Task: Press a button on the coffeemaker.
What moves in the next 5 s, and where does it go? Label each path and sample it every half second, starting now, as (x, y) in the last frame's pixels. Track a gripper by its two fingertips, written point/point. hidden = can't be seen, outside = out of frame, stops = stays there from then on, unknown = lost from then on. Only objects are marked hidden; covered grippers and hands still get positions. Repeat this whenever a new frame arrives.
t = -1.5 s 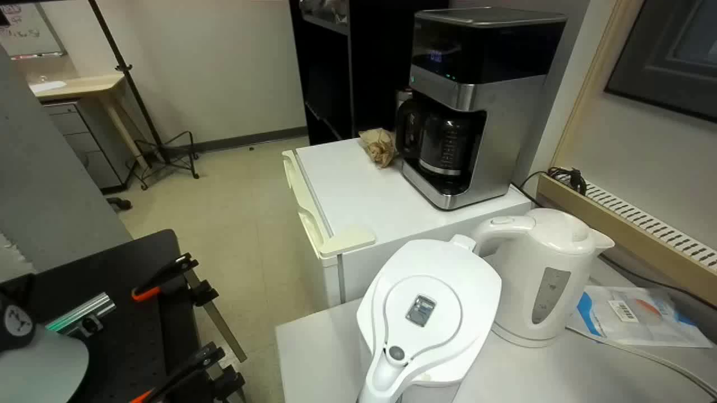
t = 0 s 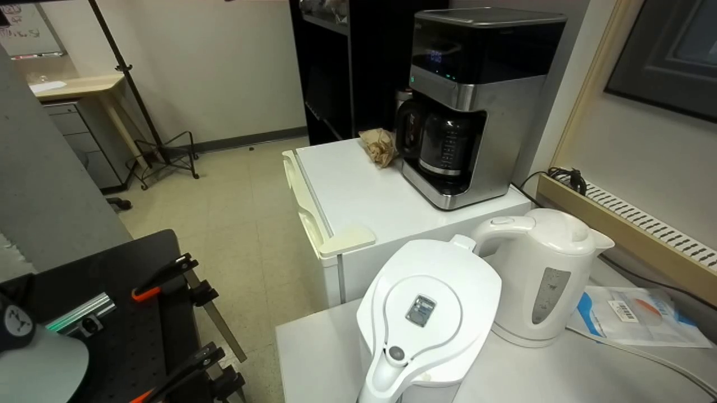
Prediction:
black robot gripper: outside outside (357, 31)/(364, 25) (385, 53)/(393, 48) (413, 75)/(421, 70) (428, 84)/(436, 79) (440, 88)/(447, 83) (439, 89)/(446, 84) (437, 89)/(444, 85) (414, 78)/(421, 74) (375, 80)/(382, 75)

